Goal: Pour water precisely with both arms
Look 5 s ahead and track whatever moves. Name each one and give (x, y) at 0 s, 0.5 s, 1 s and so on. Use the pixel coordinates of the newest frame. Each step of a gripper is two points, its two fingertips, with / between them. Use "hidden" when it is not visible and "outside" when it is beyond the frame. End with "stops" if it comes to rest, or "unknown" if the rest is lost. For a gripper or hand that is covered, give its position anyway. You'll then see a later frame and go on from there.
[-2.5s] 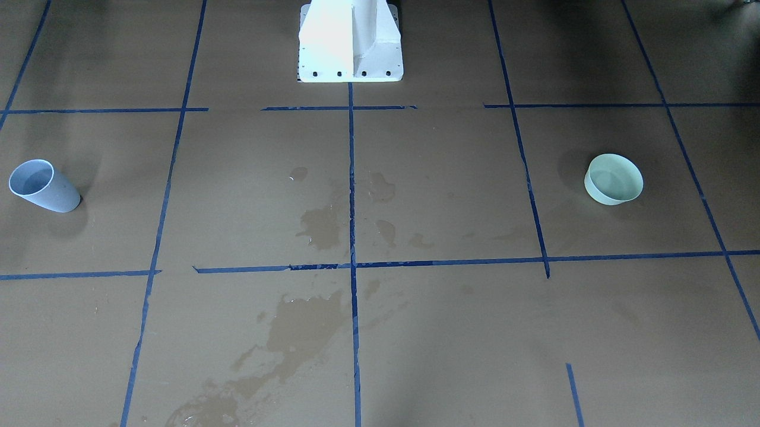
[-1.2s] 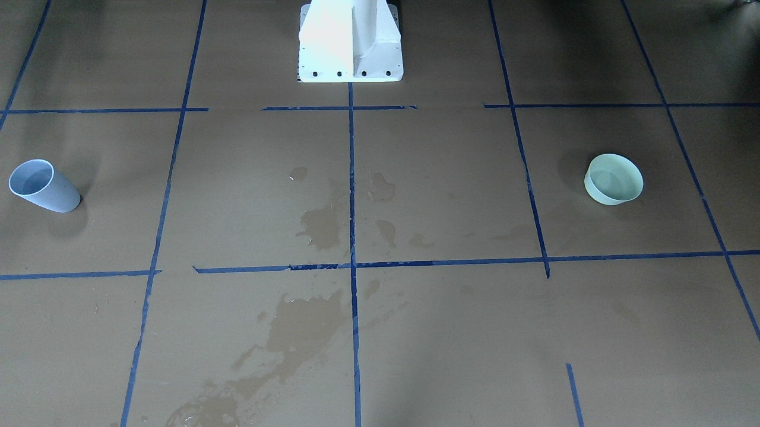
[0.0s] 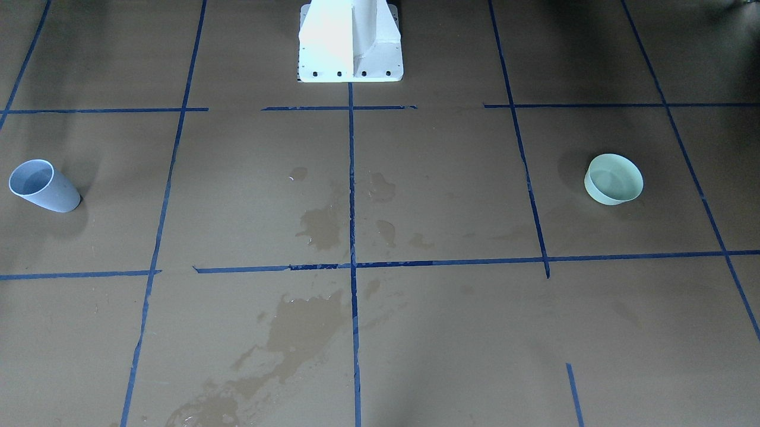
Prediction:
pale green bowl: (614, 179) (614, 179) (614, 179) (614, 179) (614, 179) (614, 179) (607, 183) (573, 187) (457, 191) (359, 195) (353, 198)
robot's left gripper: outside outside outside (750, 170)/(710, 167) (691, 177)/(654, 175) (665, 180)/(631, 177) (645, 180)/(629, 178) (612, 191)/(612, 191) (482, 192)/(481, 192) (387, 194)/(387, 194) (377, 196)/(376, 196)
robot's right gripper: outside (13, 157)/outside (27, 163)/outside (26, 160)/outside (19, 155)/outside stops

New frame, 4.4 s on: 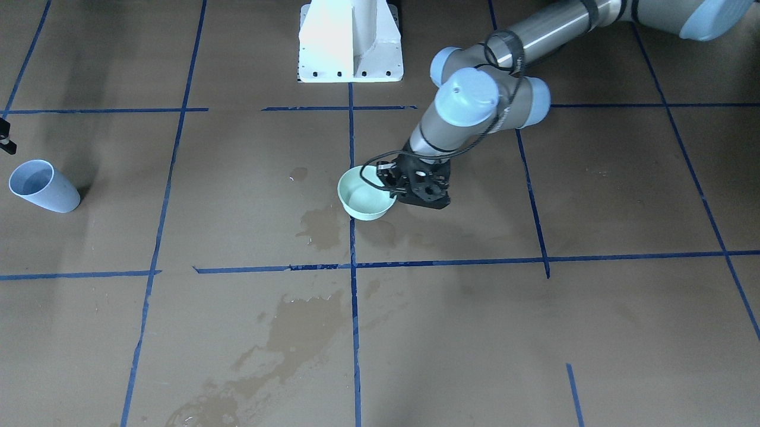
pale green bowl: (367, 193) (353, 197) stops
robot's left gripper: (396, 193)/(395, 193) (378, 196)/(377, 196) (388, 195)/(358, 188) (397, 190)/(356, 181) (419, 187)/(377, 178) (424, 189)/(382, 180) (427, 192)/(385, 183) stops
robot's right gripper: (16, 151)/outside (16, 151)/outside (21, 153)/outside (29, 152)/outside (26, 159)/outside (42, 153)/outside (43, 151)/outside (49, 154)/(0, 159) (53, 159)/(5, 160) (62, 163)/(15, 164) (62, 166)/(16, 169)

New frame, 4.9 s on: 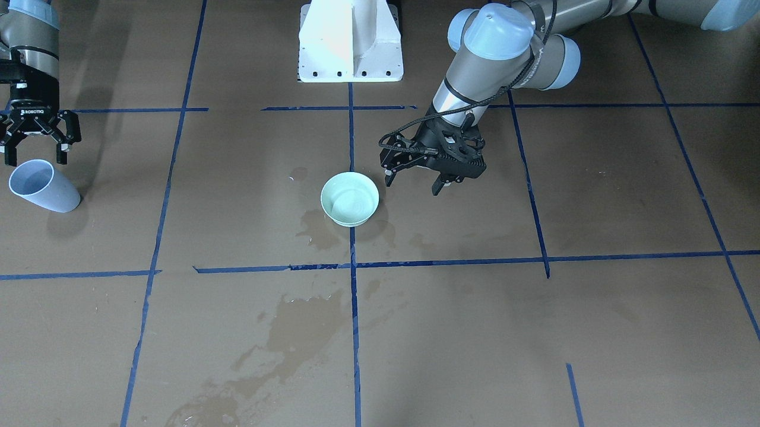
light blue cup: (44, 186) (44, 186) (44, 186) (44, 186) (44, 186) (44, 186) (44, 188) (44, 189) (81, 194) (121, 200) (174, 207)
robot's right gripper: (61, 165)/(14, 167) (74, 171)/(29, 173) (74, 172)/(29, 175) (73, 180)/(27, 183) (70, 187)/(24, 189) (74, 192)/(28, 195) (72, 195)/(25, 197) (73, 201)/(30, 203) (80, 207)/(38, 209) (131, 210)/(87, 216) (206, 223)/(162, 230)

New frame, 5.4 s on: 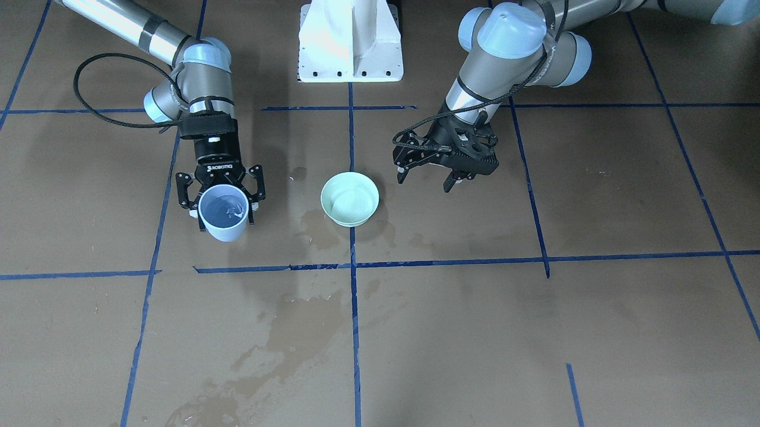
light blue cup: (224, 212) (251, 205) (278, 198) (298, 192) (300, 189) (303, 186) (302, 184) (302, 182) (302, 179) (256, 190) (205, 202)
robot's right gripper: (249, 227)/(205, 232) (282, 217)/(241, 222) (309, 204)/(271, 210) (314, 207)/(280, 210) (317, 202)/(287, 204) (318, 198)/(292, 200) (315, 200)/(292, 201) (314, 199)/(291, 199) (320, 192)/(287, 195) (299, 197)/(259, 202) (238, 219)/(196, 223)

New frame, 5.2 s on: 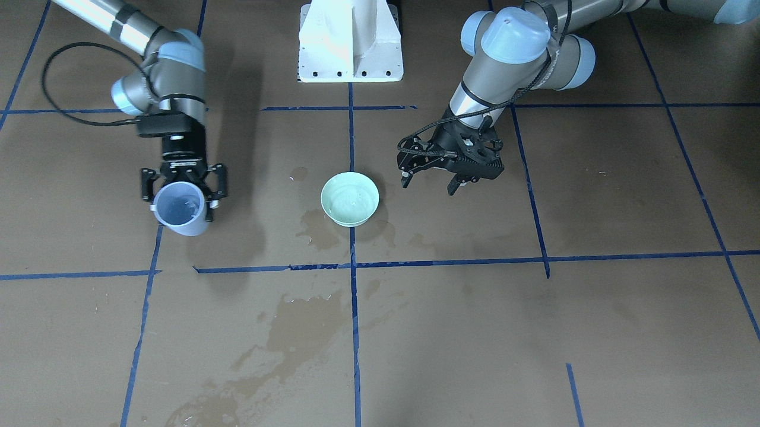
light blue cup: (182, 208) (106, 210) (47, 213) (25, 213) (26, 218) (29, 220) (33, 219) (36, 218) stops
robot's right gripper: (195, 225)/(154, 228) (110, 229)/(67, 231) (65, 228)/(22, 227) (41, 231)/(1, 230) (47, 237)/(9, 237) (53, 237)/(14, 236) (59, 234)/(21, 234) (59, 234)/(20, 234) (61, 233)/(23, 233) (63, 230)/(19, 230) (61, 229)/(16, 229)

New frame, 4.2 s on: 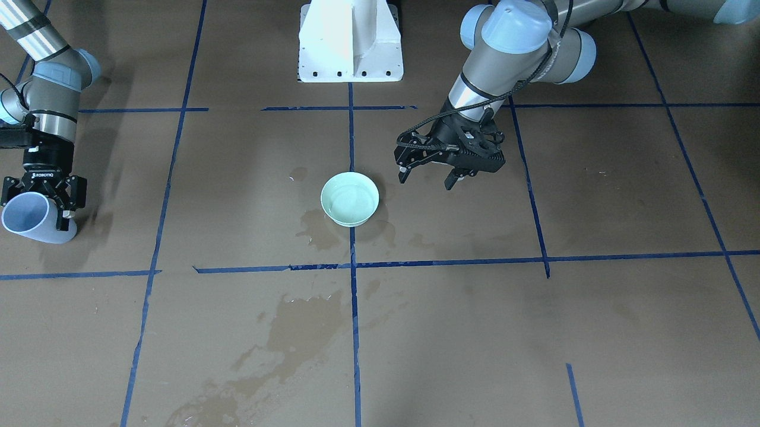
robot's left gripper: (445, 186)/(403, 180) (444, 186)/(402, 180) (444, 186)/(402, 180) (444, 186)/(402, 180) (441, 184)/(400, 179) (435, 182)/(394, 178) (424, 179)/(383, 176) (406, 177)/(365, 176) (403, 189)/(364, 193) (393, 195)/(365, 199) (389, 196)/(369, 198)
robot's right gripper: (61, 232)/(23, 232) (62, 230)/(18, 230) (59, 225)/(14, 227) (55, 215)/(8, 220) (46, 204)/outside (30, 191)/outside outside outside outside outside outside

